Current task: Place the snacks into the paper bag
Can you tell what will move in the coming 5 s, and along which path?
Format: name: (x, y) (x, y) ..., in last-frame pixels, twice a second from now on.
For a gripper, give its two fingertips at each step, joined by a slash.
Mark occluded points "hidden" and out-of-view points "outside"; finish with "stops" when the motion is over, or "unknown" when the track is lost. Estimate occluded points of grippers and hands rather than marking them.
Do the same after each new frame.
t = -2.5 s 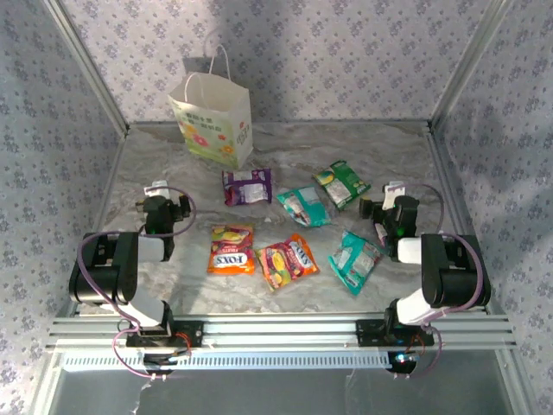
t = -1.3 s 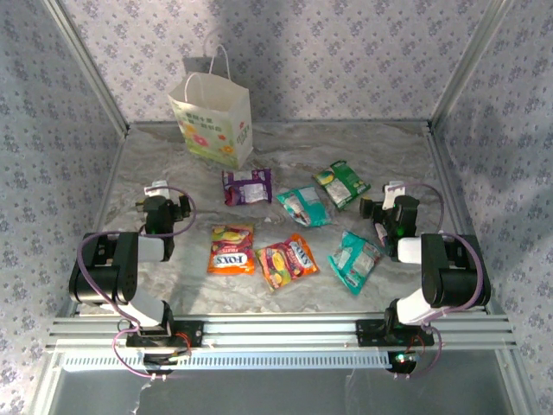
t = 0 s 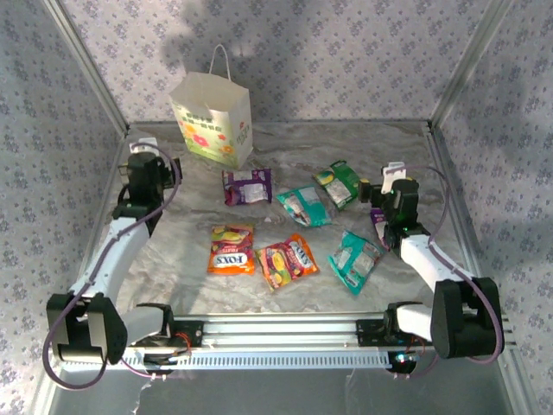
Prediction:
flower-printed paper bag: (213, 120) (213, 120) (213, 120) (213, 120) (213, 120) (213, 120) (211, 122) (208, 123) (195, 141) (184, 160) (175, 170)
robot's left gripper: (134, 166)/(169, 161) (136, 139)/(171, 136) (144, 112)/(172, 109) (161, 105)/(186, 101) (189, 110)/(212, 106) (198, 99)/(213, 95) (207, 104)/(207, 104) (198, 104)/(198, 104) (177, 115)/(178, 115) (157, 141)/(157, 141) (146, 156)/(147, 156)
robot's right gripper: (366, 180)/(398, 179) (351, 173)/(383, 168) (349, 166)/(383, 161) (345, 170)/(378, 163) (341, 170)/(374, 162) (342, 171)/(375, 163) (341, 172)/(375, 164) (340, 172)/(374, 164) (337, 173)/(369, 165) (328, 177)/(360, 166) (321, 179)/(353, 167)

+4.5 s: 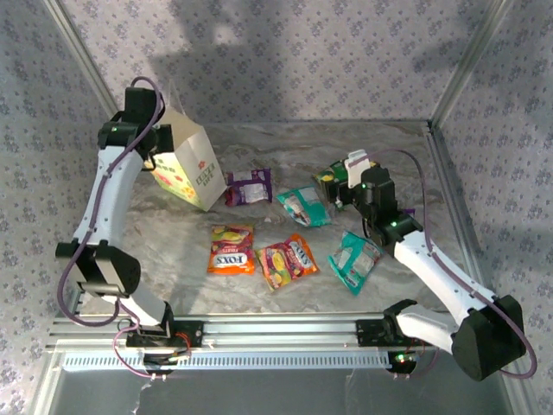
flower-printed paper bag: (184, 160) (175, 170) (173, 177) (172, 178) (172, 178) (172, 178) (176, 176) (183, 172) stops
robot's left gripper: (156, 141)/(157, 141) (146, 156)/(146, 156) (138, 161)/(149, 160) (125, 173)/(145, 170) (127, 175)/(146, 169) (139, 174)/(146, 172) (150, 167)/(153, 167) (161, 165)/(165, 166) (157, 165)/(168, 167) (145, 161)/(163, 162) (141, 168)/(160, 163)
robot's right gripper: (327, 177)/(360, 167) (321, 179)/(353, 167) (319, 180)/(351, 168) (317, 180)/(349, 168) stops

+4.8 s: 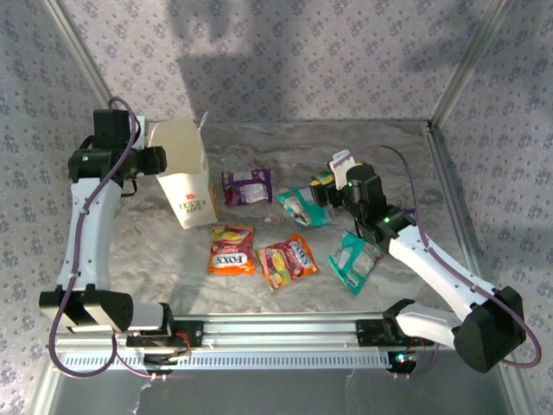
robot's left gripper: (139, 161)/(159, 160) (148, 168)/(160, 164) (155, 161)/(157, 160) (160, 167)/(165, 166) (148, 164)/(164, 161) (146, 170)/(163, 166) (148, 172)/(164, 168) stops
robot's right gripper: (316, 182)/(348, 169) (315, 184)/(346, 170) (315, 184)/(346, 171) (312, 186)/(343, 172) (303, 196)/(333, 181) (299, 219)/(329, 207) (321, 242)/(353, 240) (342, 257)/(372, 268) (347, 263)/(371, 282) (347, 264)/(366, 280) (347, 263)/(358, 272)

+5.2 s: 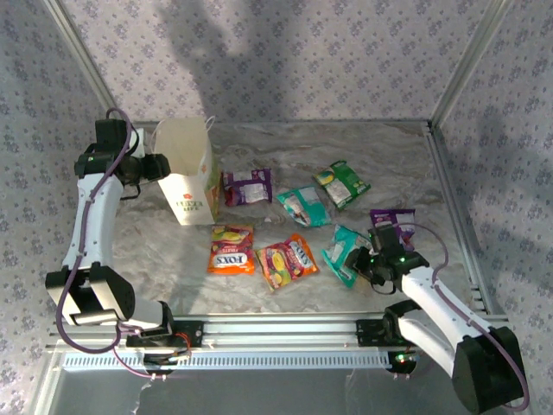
teal snack packet: (348, 255) (346, 253) (344, 249) (343, 245) (344, 241) (346, 228) (345, 206) (341, 181) (323, 149) (289, 120) (239, 106)
robot's left gripper: (149, 173)/(165, 169) (149, 173)/(165, 169) (149, 174)/(165, 169) (150, 173)/(166, 169) (150, 165)/(165, 161) (147, 158)/(163, 152) (145, 141)/(160, 136) (151, 138)/(159, 135) (144, 147)/(148, 143) stops
robot's right gripper: (349, 263)/(360, 270) (346, 261)/(359, 269) (345, 255)/(350, 258) (348, 254)/(349, 255) (351, 249)/(352, 249) (354, 236)/(355, 236) (355, 218)/(355, 218) (350, 189)/(350, 189) (334, 156)/(335, 156) (300, 133)/(300, 133) (254, 117)/(255, 117)

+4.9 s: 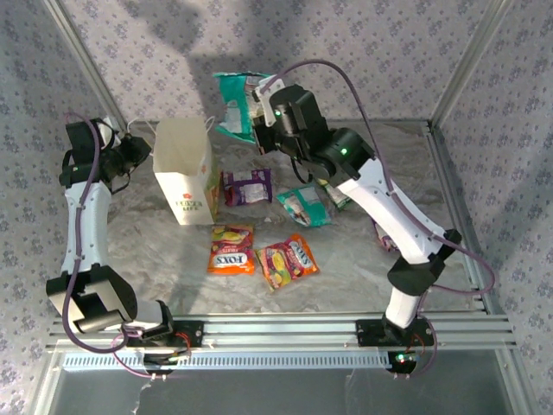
teal snack packet: (245, 106) (209, 106) (186, 113) (166, 118) (162, 117) (168, 120) (178, 129) (184, 135) (187, 146) (187, 151) (187, 155)
robot's right gripper: (260, 119)/(261, 118) (224, 117)/(225, 117) (204, 125)/(205, 125) (182, 130)/(183, 130) (179, 128)/(179, 128) (181, 131)/(182, 131) (188, 139)/(188, 139) (193, 144)/(193, 144) (196, 154)/(196, 154) (196, 159)/(197, 159) (196, 161)/(197, 160)

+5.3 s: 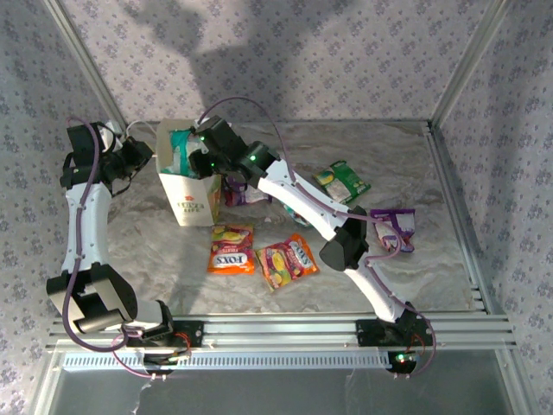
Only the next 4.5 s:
robot's right gripper: (194, 162)/(198, 160) (190, 164)/(197, 162) (182, 164)/(191, 160) (189, 162)/(200, 156) (233, 169)/(249, 160) (296, 177)/(317, 173) (348, 190)/(383, 197) (381, 207)/(413, 224) (403, 227)/(427, 252) (393, 227)/(416, 251)

